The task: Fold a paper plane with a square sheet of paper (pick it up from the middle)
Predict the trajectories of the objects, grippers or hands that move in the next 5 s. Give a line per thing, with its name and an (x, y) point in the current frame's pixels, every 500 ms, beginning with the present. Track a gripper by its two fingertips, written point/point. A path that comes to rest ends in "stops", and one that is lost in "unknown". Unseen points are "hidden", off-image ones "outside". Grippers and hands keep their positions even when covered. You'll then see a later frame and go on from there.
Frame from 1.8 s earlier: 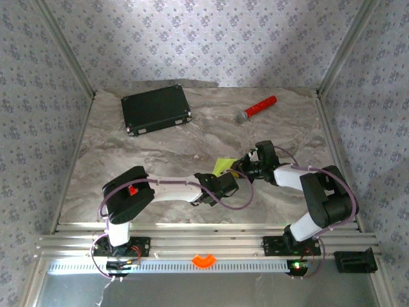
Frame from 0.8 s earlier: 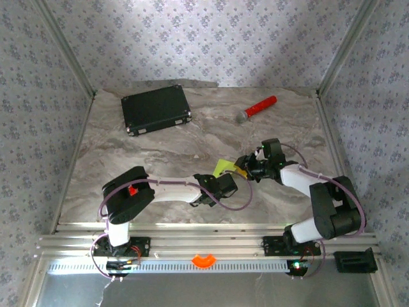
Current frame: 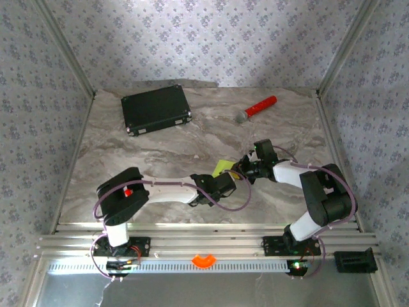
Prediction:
robot's left gripper: (210, 185)/(213, 189) (210, 185)/(213, 189) (209, 184)/(213, 189) (209, 184)/(212, 188) (209, 185)/(211, 188) (209, 186)/(211, 188) (210, 185)/(212, 188) (211, 187)/(211, 187) (211, 189)/(212, 189) (214, 191)/(214, 191) (216, 193)/(216, 193)
robot's right gripper: (230, 172)/(231, 172) (230, 172)/(230, 172) (230, 172)/(230, 172) (230, 171)/(230, 172) (230, 171)/(230, 172) (229, 172)/(230, 172) (229, 172)/(230, 172) (229, 171)/(231, 173) (249, 163)/(254, 169) (245, 173)/(247, 175) (226, 177)/(226, 177)

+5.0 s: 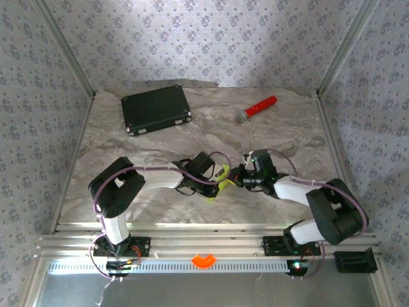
robot's left gripper: (216, 193)/(216, 193) (217, 193)/(217, 193) (217, 193)/(217, 193) (217, 193)/(217, 193) (217, 192)/(217, 192) (217, 192)/(217, 192) (214, 193)/(218, 193) (207, 186)/(215, 186) (213, 188)/(218, 186) (216, 190)/(216, 190) (213, 197)/(215, 196)

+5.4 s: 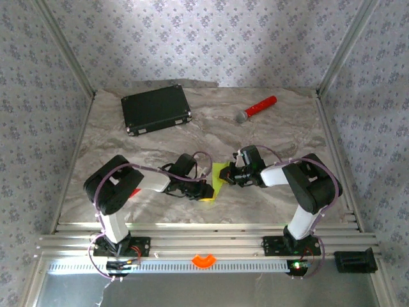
robot's left gripper: (213, 198)/(215, 197) (214, 184)/(214, 184) (221, 186)/(221, 186) (219, 191)/(219, 191) (214, 198)/(215, 198) (207, 205)/(207, 205) (220, 186)/(220, 186) (211, 200)/(211, 200) (207, 192)/(207, 192) (216, 185)/(216, 185) (214, 189)/(214, 189)
robot's right gripper: (219, 177)/(219, 178) (219, 177)/(219, 177) (219, 177)/(219, 177) (219, 177)/(219, 177) (219, 178)/(219, 178) (219, 178)/(219, 178) (219, 178)/(219, 178) (219, 178)/(219, 178) (218, 178)/(219, 178) (218, 178)/(218, 178) (226, 169)/(226, 169)

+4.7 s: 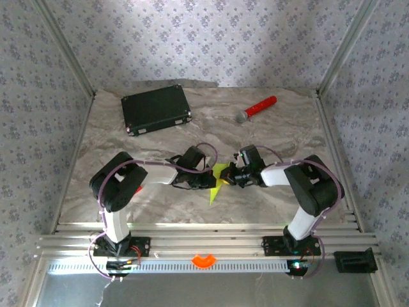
robot's right gripper: (220, 178)/(220, 178) (218, 174)/(218, 174) (227, 173)/(227, 173) (228, 163)/(228, 163) (222, 172)/(222, 172) (234, 158)/(234, 158) (220, 173)/(220, 173) (233, 163)/(233, 163) (221, 172)/(221, 172) stops

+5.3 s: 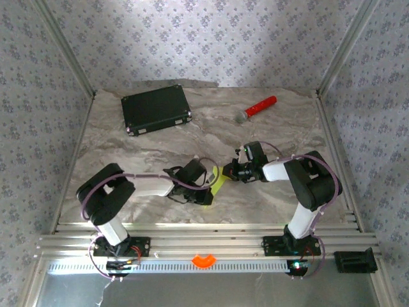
robot's left gripper: (210, 202)/(211, 202) (197, 199)/(199, 199) (206, 177)/(209, 176) (210, 180)/(213, 179) (214, 180)/(215, 179) (212, 174)/(212, 174) (208, 176)/(208, 176) (207, 178)/(207, 178) (203, 176)/(210, 177) (204, 183)/(213, 185) (205, 186)/(213, 188)
robot's right gripper: (223, 174)/(223, 174) (223, 169)/(227, 171) (228, 181)/(232, 183) (227, 186)/(230, 188) (226, 185)/(230, 188) (215, 171)/(223, 176) (216, 176)/(223, 180) (213, 175)/(219, 179) (217, 179)/(217, 179) stops

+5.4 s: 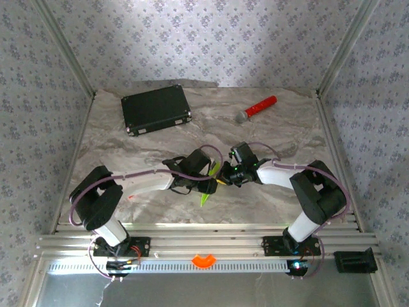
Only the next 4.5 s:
lime green paper sheet: (211, 180) (211, 180) (211, 180) (211, 180) (211, 180) (211, 180) (211, 180) (212, 180) (219, 182) (222, 183)
robot's left gripper: (205, 185)/(214, 187) (205, 186)/(213, 188) (205, 186)/(213, 188) (206, 186)/(212, 188) (205, 186)/(211, 188) (204, 186)/(210, 188) (206, 187)/(211, 189) (205, 184)/(211, 185) (203, 174)/(214, 174) (188, 166)/(201, 164)
robot's right gripper: (216, 179)/(217, 179) (216, 179)/(217, 179) (216, 179)/(217, 179) (216, 178)/(217, 179) (216, 178)/(216, 178) (216, 178)/(216, 178) (216, 178)/(216, 178) (216, 179)/(216, 179) (227, 180)/(227, 180) (227, 181)/(227, 181)

